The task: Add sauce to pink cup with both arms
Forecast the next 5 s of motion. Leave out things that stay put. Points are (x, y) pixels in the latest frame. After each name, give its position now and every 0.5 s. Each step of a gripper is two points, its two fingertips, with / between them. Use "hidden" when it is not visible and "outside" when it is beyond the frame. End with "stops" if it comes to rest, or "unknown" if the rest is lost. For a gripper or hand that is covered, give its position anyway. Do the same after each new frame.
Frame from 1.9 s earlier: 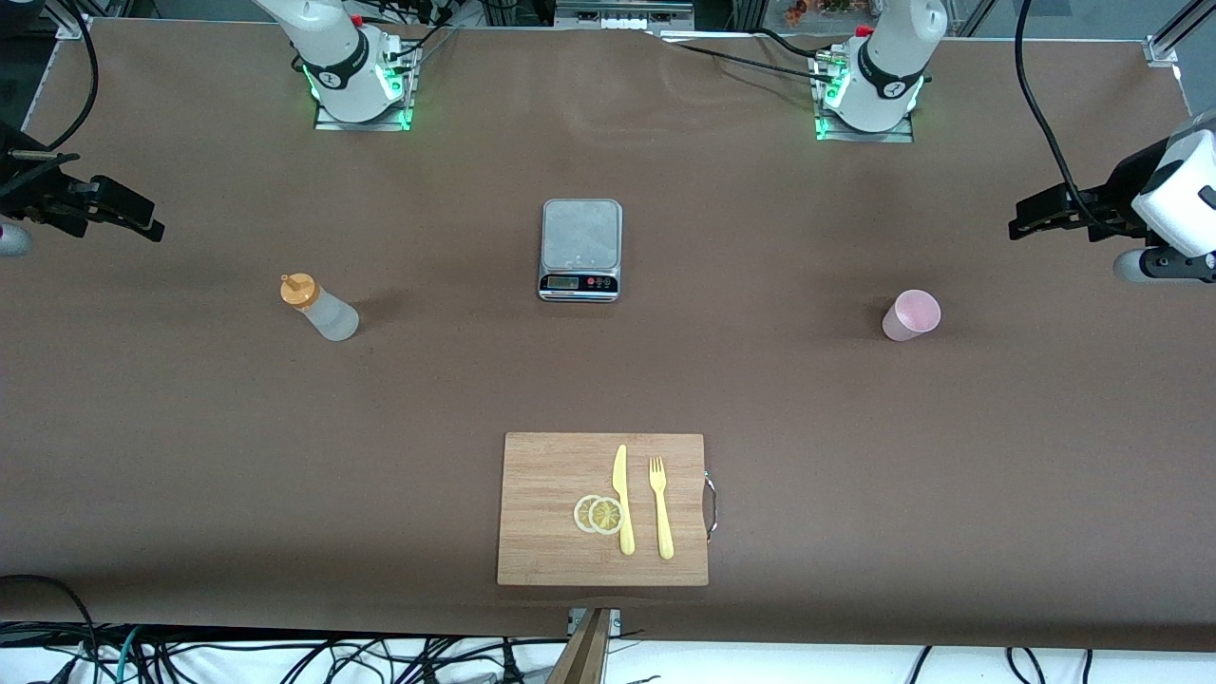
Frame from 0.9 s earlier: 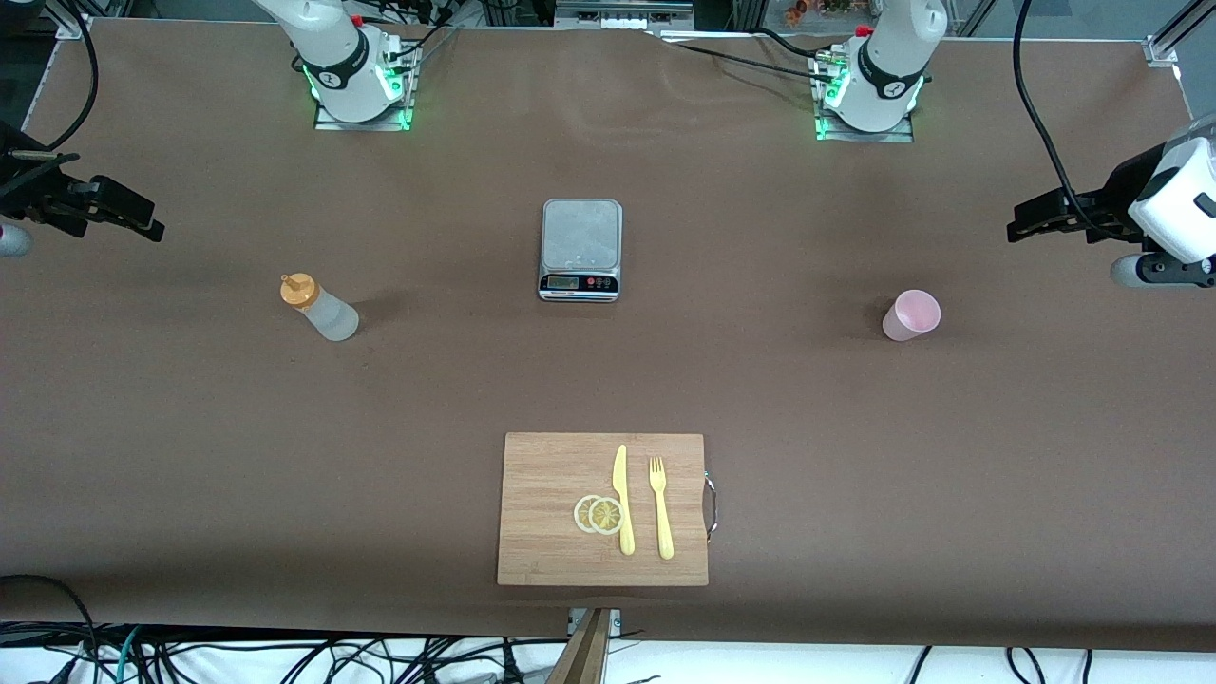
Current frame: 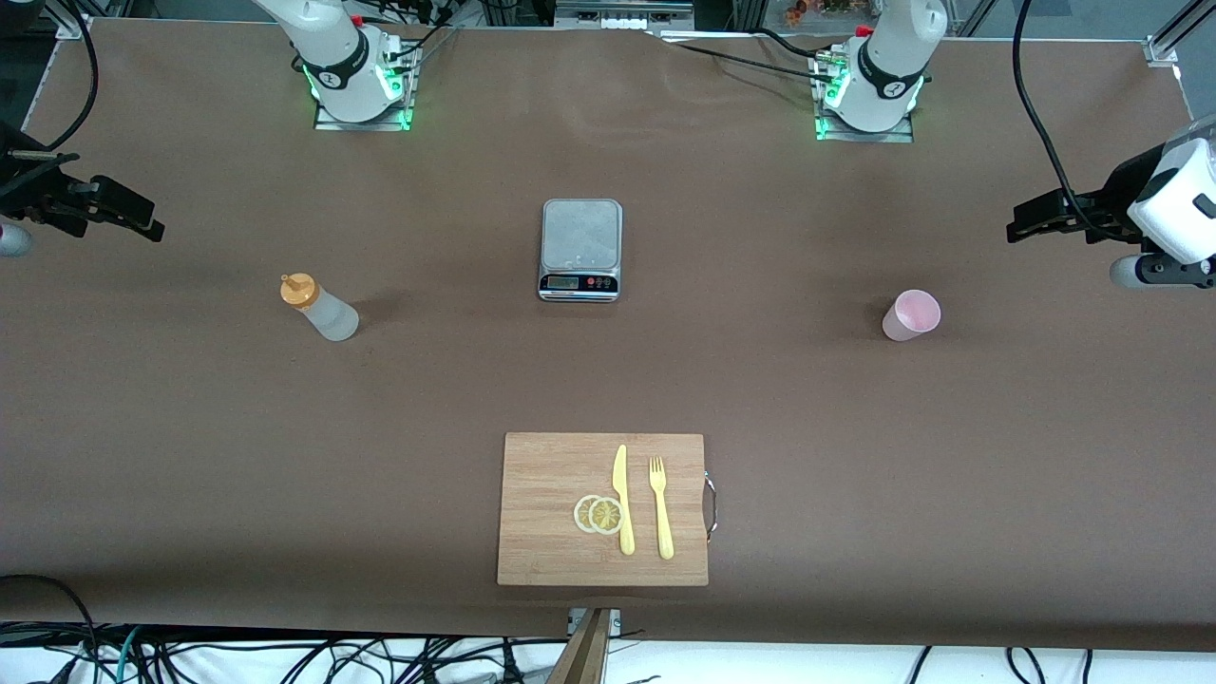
robot's left gripper: (1011, 234)/(1083, 234) (1011, 234)/(1083, 234) (1011, 234)/(1083, 234) (1007, 247)/(1077, 246) (983, 299)/(1048, 297) (946, 322)/(1003, 322) (934, 325)/(987, 329) (927, 318)/(978, 323) (924, 320)/(969, 325) (921, 322)/(964, 327) (926, 322)/(952, 325)

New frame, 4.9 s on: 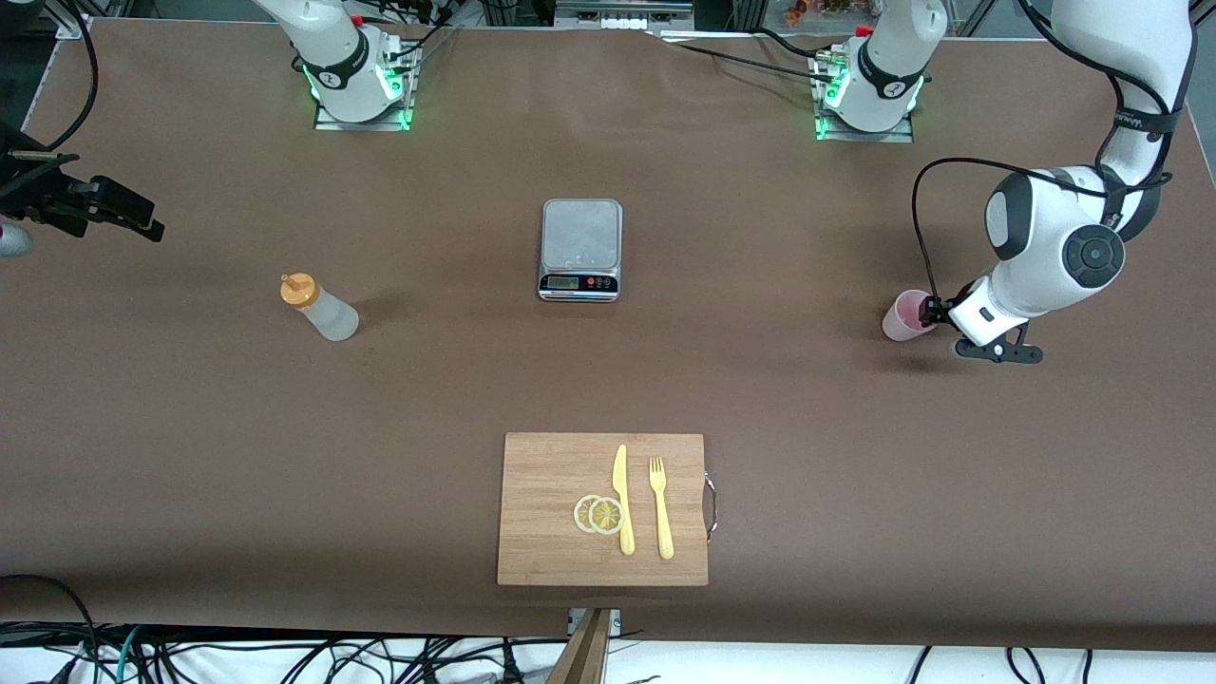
pink cup: (910, 315) (910, 321) (884, 329) (790, 301) (668, 245) (623, 237) (587, 228) stops
robot's left gripper: (923, 322)/(957, 325) (931, 323)/(935, 324) (908, 330)/(910, 331) (810, 304)/(812, 304) (686, 243)/(688, 244) (630, 235)/(632, 236) (606, 228)/(607, 228) (591, 227)/(610, 231) (571, 213)/(626, 221) (695, 256)/(759, 254) (897, 261)/(965, 259)
robot's right gripper: (86, 231)/(157, 235) (86, 231)/(157, 235) (85, 231)/(156, 235) (85, 231)/(156, 235) (85, 231)/(156, 235) (85, 231)/(156, 235) (85, 231)/(156, 235) (91, 233)/(161, 237) (140, 282)/(194, 247) (197, 318)/(206, 265) (266, 334)/(262, 282)

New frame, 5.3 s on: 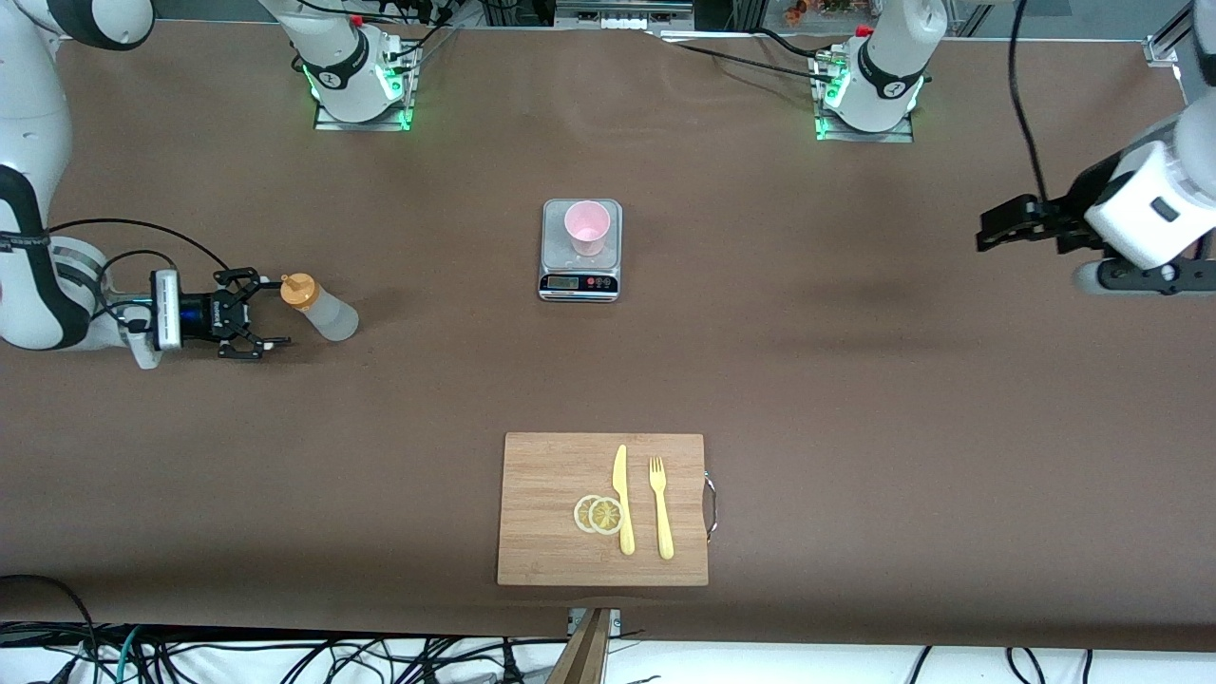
sauce bottle with orange cap: (321, 308) (321, 308) (329, 312) (342, 313) (374, 305) (428, 284) (478, 256) (499, 244) (506, 239) (508, 236) (481, 253)
robot's left gripper: (981, 243)/(1054, 244) (1028, 235)/(1101, 241) (1002, 229)/(1073, 239) (998, 232)/(1069, 242) stops
robot's right gripper: (290, 336)/(287, 286) (331, 333)/(324, 285) (355, 320)/(348, 289) (372, 311)/(364, 293) (399, 303)/(393, 289) (444, 281)/(439, 266) (480, 259)/(478, 244) (496, 249)/(494, 234) (503, 248)/(502, 233) (498, 248)/(496, 233) (483, 258)/(480, 243)

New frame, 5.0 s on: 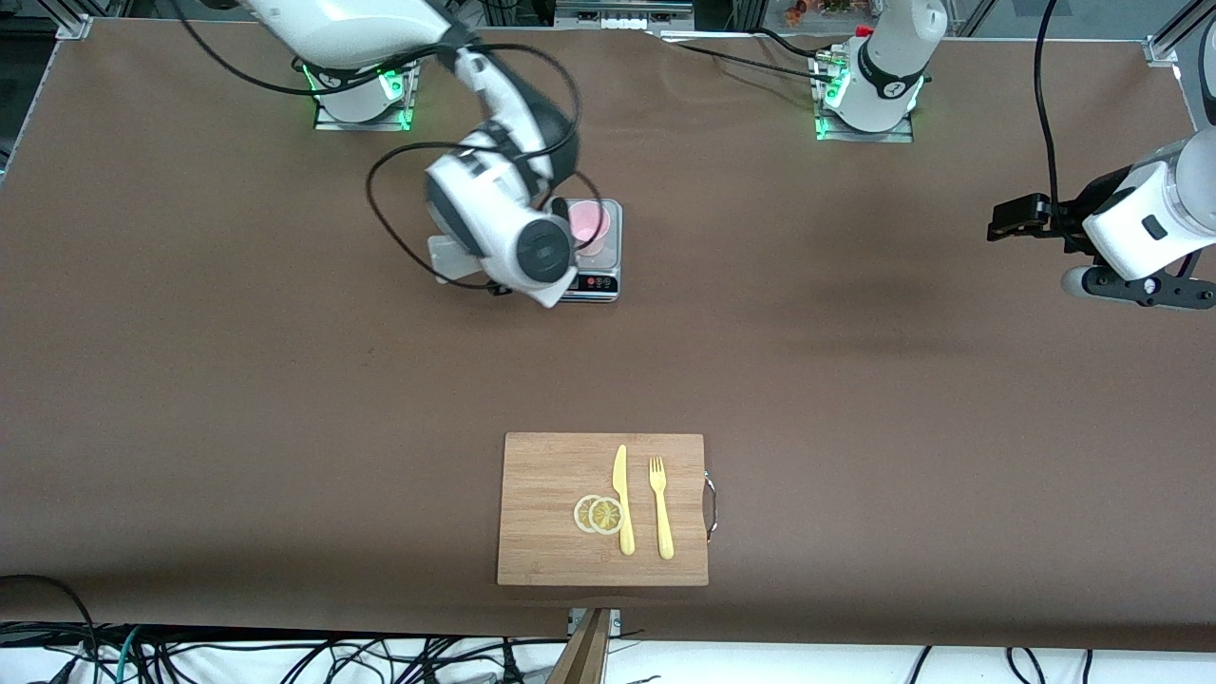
sauce bottle with orange cap: (484, 251) (390, 298) (317, 328) (325, 324) (336, 320) (341, 316) stops
robot's right gripper: (484, 257)/(482, 242) (406, 301)/(401, 286) (356, 324)/(351, 309) (369, 320)/(365, 306) (369, 327)/(359, 294) (341, 327)/(326, 280) (286, 333)/(270, 283) (247, 352)/(244, 294) (222, 313)/(264, 264) (157, 277)/(229, 269) (63, 215)/(141, 223)

